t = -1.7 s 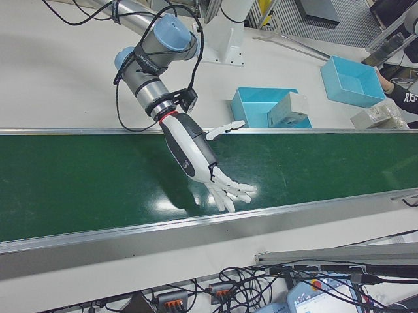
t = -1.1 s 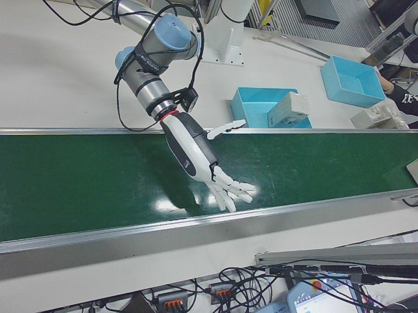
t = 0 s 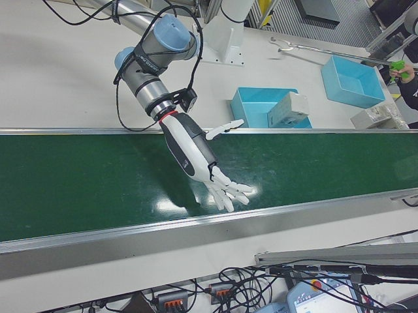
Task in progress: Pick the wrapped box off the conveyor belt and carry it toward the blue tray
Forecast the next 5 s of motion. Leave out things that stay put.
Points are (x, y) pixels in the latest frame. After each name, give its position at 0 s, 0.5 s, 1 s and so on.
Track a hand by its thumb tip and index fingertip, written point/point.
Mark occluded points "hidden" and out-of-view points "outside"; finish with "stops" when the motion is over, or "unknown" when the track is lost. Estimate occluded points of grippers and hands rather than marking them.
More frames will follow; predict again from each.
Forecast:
large plastic-wrapped white box: hidden hidden hidden hidden (416, 156) (414, 156) (412, 156) (410, 156) (408, 155) (404, 154) (401, 154)
empty blue tray: (353, 82) (353, 82) (330, 80) (302, 76) (278, 74) (271, 77) (264, 80) (259, 80) stops
white carton: (288, 111) (288, 111) (288, 111) (289, 112) (289, 113) (286, 117) (284, 120) (286, 121) (290, 119) stops
reacher tool with green handle: (340, 55) (386, 65) (376, 73) (352, 79) (332, 85) (331, 86) (330, 87) (331, 88) (333, 86) (331, 72) (329, 63)
white five-fingered robot hand: (243, 121)/(252, 190) (247, 119)/(258, 182) (249, 117)/(261, 179) (250, 116)/(263, 177) (250, 115)/(264, 176) (250, 116)/(264, 175) (250, 117)/(263, 175) (249, 118)/(261, 176) (247, 119)/(258, 178) stops
human hand: (398, 71)/(391, 74) outside outside outside (394, 81)/(391, 90) (397, 83)/(393, 93) (399, 84)/(394, 95) (401, 82)/(396, 93) (400, 79)/(395, 87) (391, 81)/(385, 87) (389, 87)/(382, 91)

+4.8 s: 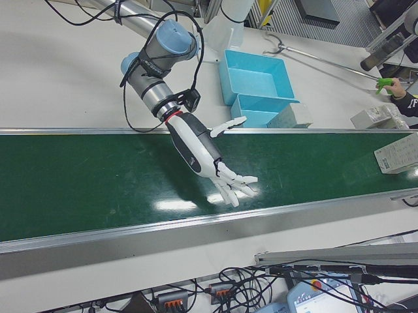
large plastic-wrapped white box: (402, 154) (397, 154) (393, 154) (387, 154) (380, 154) (374, 155) (366, 155) (358, 156) (350, 156) (342, 156) (333, 156)
crinkled plastic-wrapped package: (391, 119) (397, 122) (404, 124) hidden hidden hidden hidden hidden hidden hidden hidden
white five-fingered robot hand: (246, 119)/(257, 179) (245, 118)/(256, 179) (245, 118)/(256, 179) (244, 118)/(254, 179) (242, 118)/(253, 180) (241, 118)/(252, 180) (241, 119)/(251, 180) stops
human hand: (385, 83)/(377, 87) (395, 96)/(392, 100) (405, 108)/(406, 113) outside outside outside outside outside outside outside outside

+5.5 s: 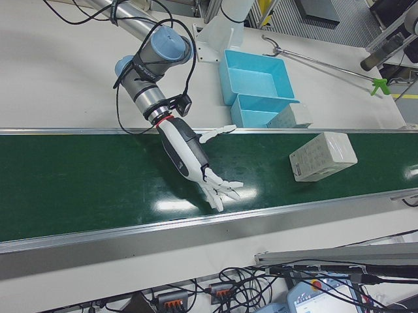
large plastic-wrapped white box: (323, 157) (314, 157) (304, 158) (294, 158) (283, 158) (271, 158) (259, 159) (247, 159) (235, 159) (225, 158) (220, 154)
white five-fingered robot hand: (235, 127)/(242, 185) (234, 127)/(242, 185) (233, 128)/(240, 186) (223, 131)/(225, 192) (223, 130)/(225, 191) (224, 129)/(226, 189) (224, 128)/(226, 189) (224, 130)/(225, 190) (223, 131)/(224, 190) (218, 132)/(223, 189) (215, 132)/(223, 182)

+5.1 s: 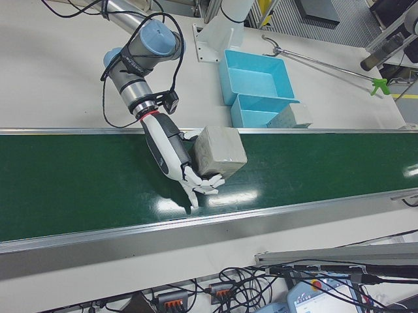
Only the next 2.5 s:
large plastic-wrapped white box: (219, 153) (256, 132) (291, 107) (310, 90) (316, 88) (319, 92)
white five-fingered robot hand: (214, 132)/(223, 181) (241, 118)/(260, 155) (273, 98)/(297, 128) (293, 83)/(317, 109) (303, 76)/(327, 107) (314, 70)/(339, 111)

